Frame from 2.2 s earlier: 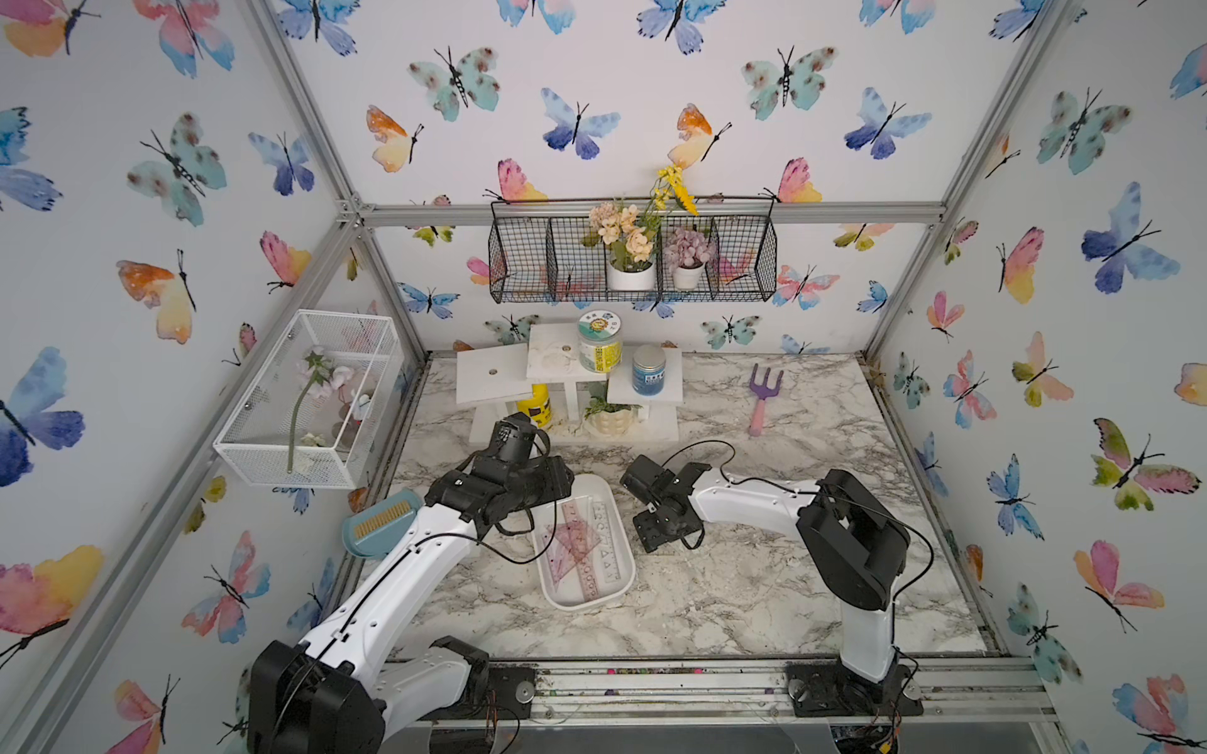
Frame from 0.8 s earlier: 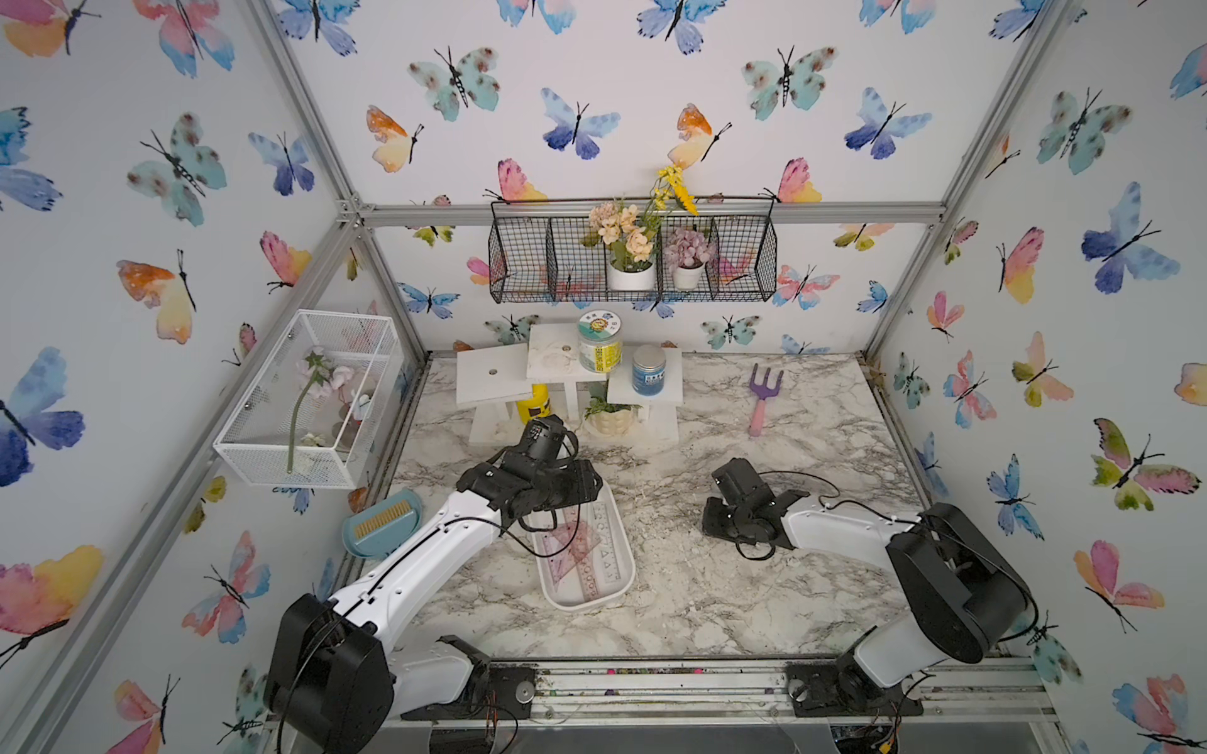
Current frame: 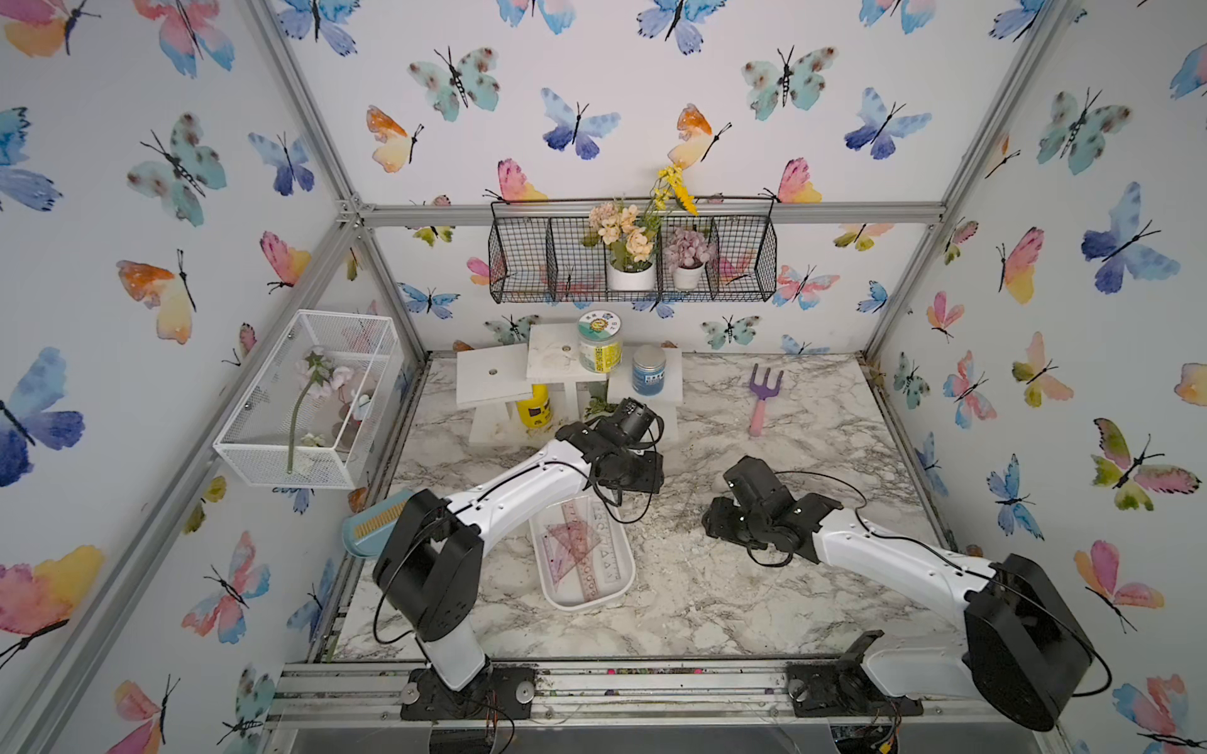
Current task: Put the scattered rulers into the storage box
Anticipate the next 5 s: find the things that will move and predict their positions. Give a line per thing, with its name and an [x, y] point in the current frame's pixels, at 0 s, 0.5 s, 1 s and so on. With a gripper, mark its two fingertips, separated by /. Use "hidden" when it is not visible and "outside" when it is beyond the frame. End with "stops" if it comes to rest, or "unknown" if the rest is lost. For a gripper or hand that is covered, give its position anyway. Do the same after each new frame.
left gripper: [654, 469]/[653, 492] [660, 522]/[670, 528] [671, 524]/[680, 528] [675, 524]/[684, 528] [671, 524]/[680, 528] [668, 521]/[679, 526] [670, 519]/[681, 524] [668, 522]/[679, 526] [661, 521]/[671, 525] stops
right gripper: [707, 533]/[711, 515] [730, 558]/[732, 541] [728, 558]/[730, 541] [725, 555]/[727, 539] [716, 537]/[718, 524] [709, 524]/[711, 513] [709, 524]/[711, 513] [707, 523]/[709, 511] [701, 517]/[703, 506] stops

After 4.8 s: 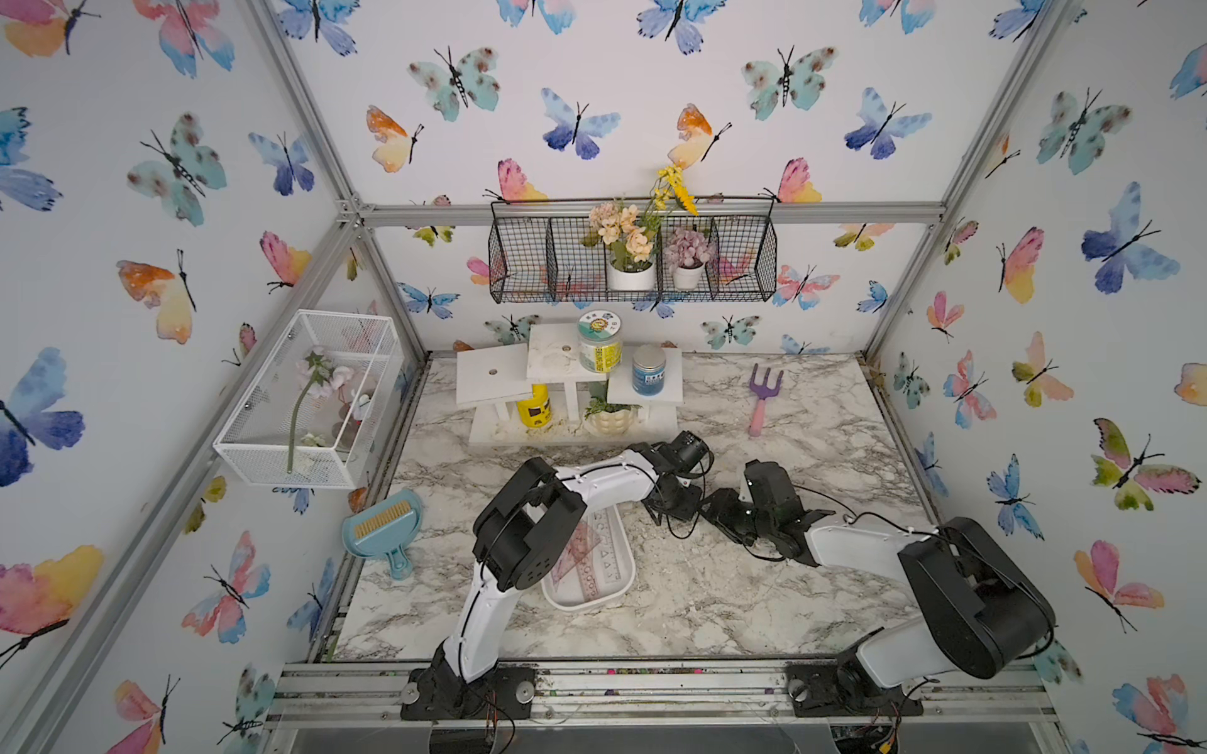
right gripper: [698, 513]/[700, 501] [704, 516]/[707, 506] [710, 520]/[714, 510] [717, 524]/[720, 515] [717, 523]/[720, 514] [717, 522]/[720, 513] [710, 521]/[714, 513] [701, 519]/[705, 513] [692, 513]/[696, 506] [687, 507]/[691, 498] [689, 503]/[693, 492]

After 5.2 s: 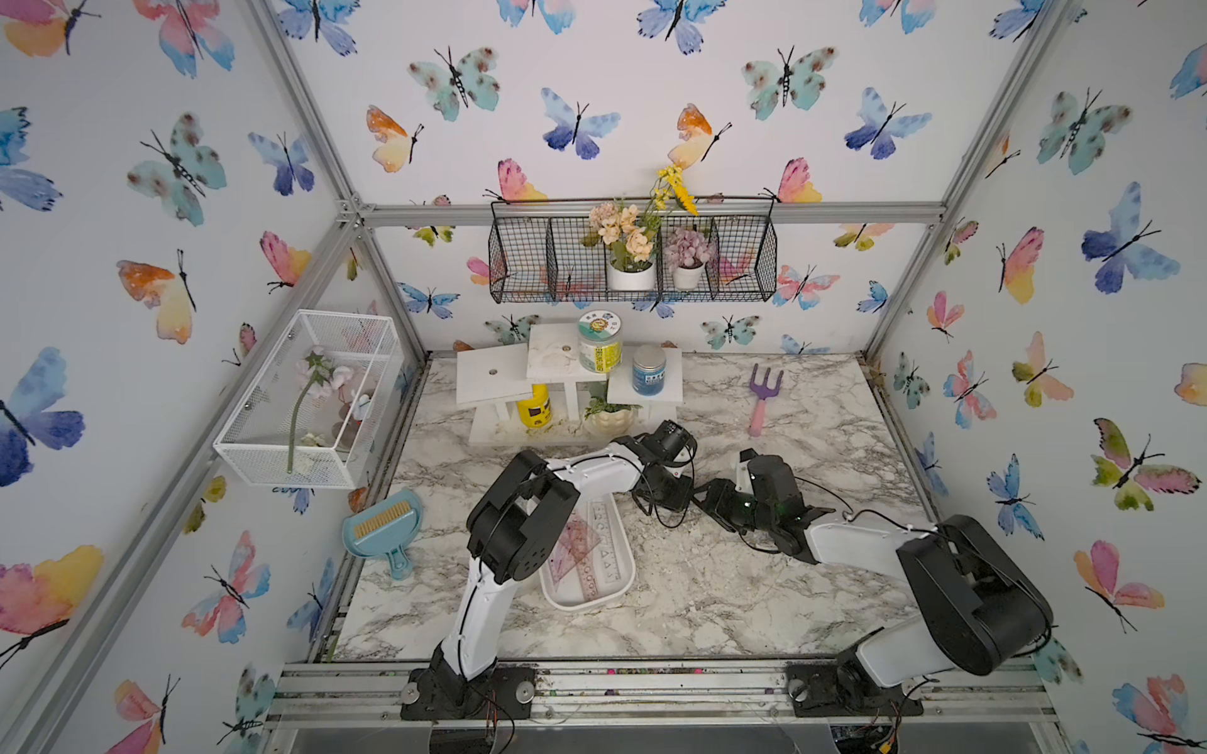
clear plastic ruler: [675, 513] [675, 513] [675, 513] [675, 513] [675, 513] [675, 513] [675, 513] [674, 512] [673, 507] [673, 488] [607, 494]
left gripper: [643, 511]/[653, 515] [645, 515]/[654, 518] [658, 507]/[668, 513] [668, 507]/[677, 513] [668, 508]/[677, 514] [663, 513]/[672, 516] [659, 513]/[669, 516] [654, 511]/[663, 515] [648, 505]/[658, 509] [645, 488]/[656, 490] [588, 462]/[594, 483]
right gripper: [690, 501]/[694, 490] [720, 494]/[720, 479] [724, 516]/[722, 500] [726, 520]/[722, 504] [726, 520]/[722, 505] [722, 520]/[718, 505] [709, 520]/[708, 507] [696, 515]/[697, 504] [686, 505]/[688, 497] [686, 483]/[688, 477] [620, 487]/[621, 481]

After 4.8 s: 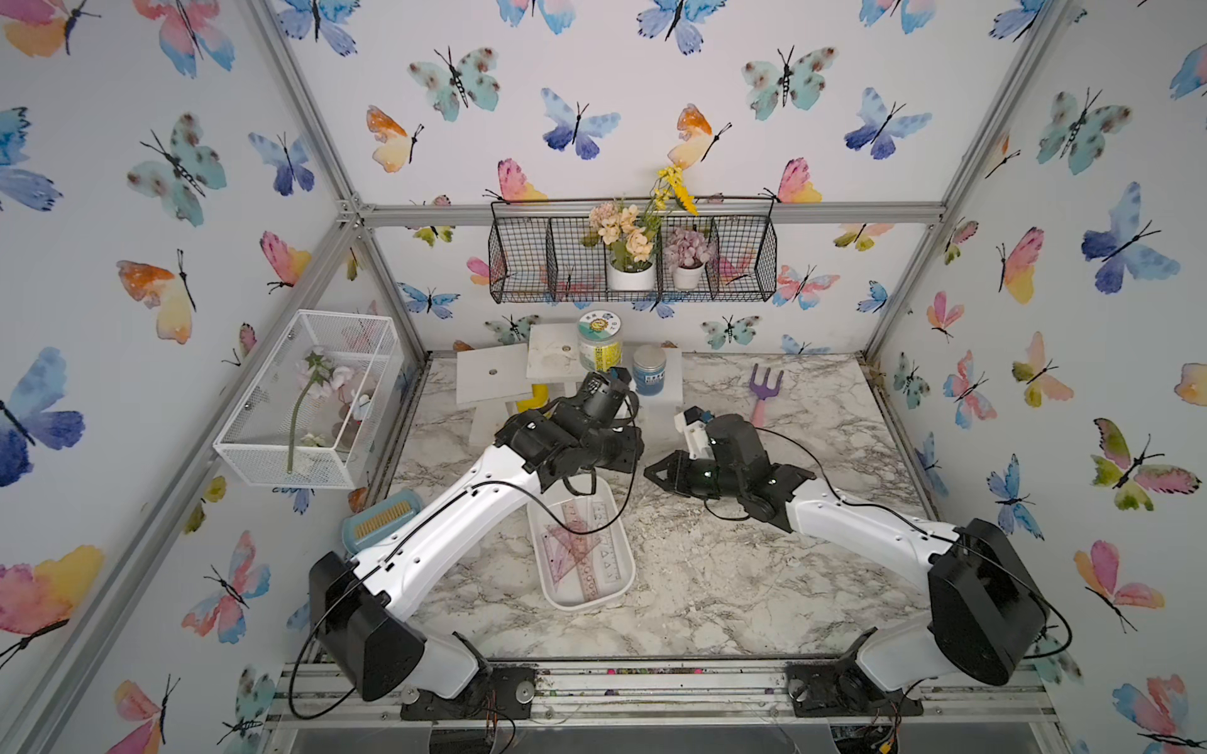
clear plastic ruler: [630, 479] [573, 516] [570, 532] stops
left gripper: [624, 452]/[628, 471] [534, 477]/[543, 500] [522, 435]/[553, 430] [482, 468]/[518, 465] [470, 466]/[505, 464] [473, 460]/[509, 460] [473, 460]/[509, 460] [473, 460]/[509, 460] [471, 466]/[509, 464] [473, 454]/[511, 452] [473, 456]/[511, 454]
right gripper: [643, 475]/[645, 469] [585, 505]/[585, 498] [658, 449]/[649, 402] [740, 461]/[762, 446] [781, 460]/[815, 458] [786, 452]/[822, 454] [790, 451]/[824, 454] [788, 452]/[824, 454] [792, 462]/[828, 464] [794, 447]/[830, 449] [792, 448]/[828, 452]

